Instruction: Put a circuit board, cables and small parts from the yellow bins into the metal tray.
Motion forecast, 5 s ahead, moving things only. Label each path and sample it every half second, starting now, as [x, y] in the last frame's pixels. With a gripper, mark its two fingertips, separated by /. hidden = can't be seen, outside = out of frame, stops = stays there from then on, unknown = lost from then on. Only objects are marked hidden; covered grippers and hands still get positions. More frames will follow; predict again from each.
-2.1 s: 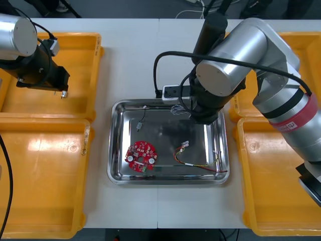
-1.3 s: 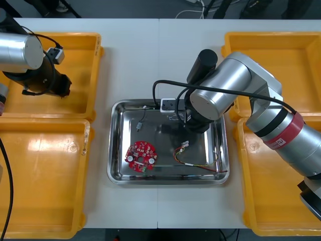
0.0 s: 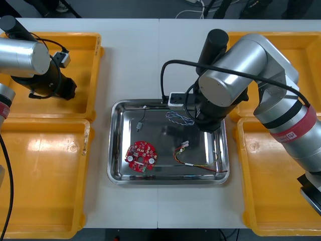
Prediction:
small silver motor: hidden hidden hidden [62, 92] [56, 90] [50, 87] hidden hidden hidden hidden hidden
robot's left gripper: [73, 96]/[59, 93] [73, 94]/[59, 91] [68, 92]/[66, 92] [68, 96]/[66, 96] [62, 90]/[60, 89] [56, 86]/[53, 85] [72, 87]/[69, 87] [102, 102]/[100, 102] [130, 114]/[128, 114] [148, 124]/[146, 124] [151, 128]/[149, 128]
robot's right gripper: [199, 127]/[201, 112] [213, 110]/[220, 96] [250, 94]/[263, 85] [280, 91]/[297, 87] [302, 100]/[320, 98] [308, 102]/outside [316, 116]/outside [317, 128]/outside [313, 131]/outside [308, 133]/outside [316, 132]/outside

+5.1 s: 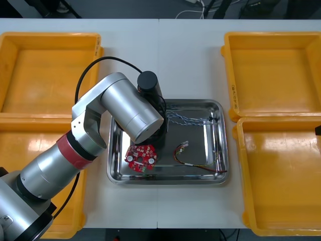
robot's left gripper: [152, 127]/[149, 127] [150, 126]/[148, 126] [151, 123]/[149, 123] [153, 122]/[148, 122] [157, 120]/[142, 120] [144, 114]/[128, 116] [111, 99]/[93, 103] [73, 96]/[55, 99] [37, 118]/[18, 122] [17, 144]/outside [10, 151]/outside

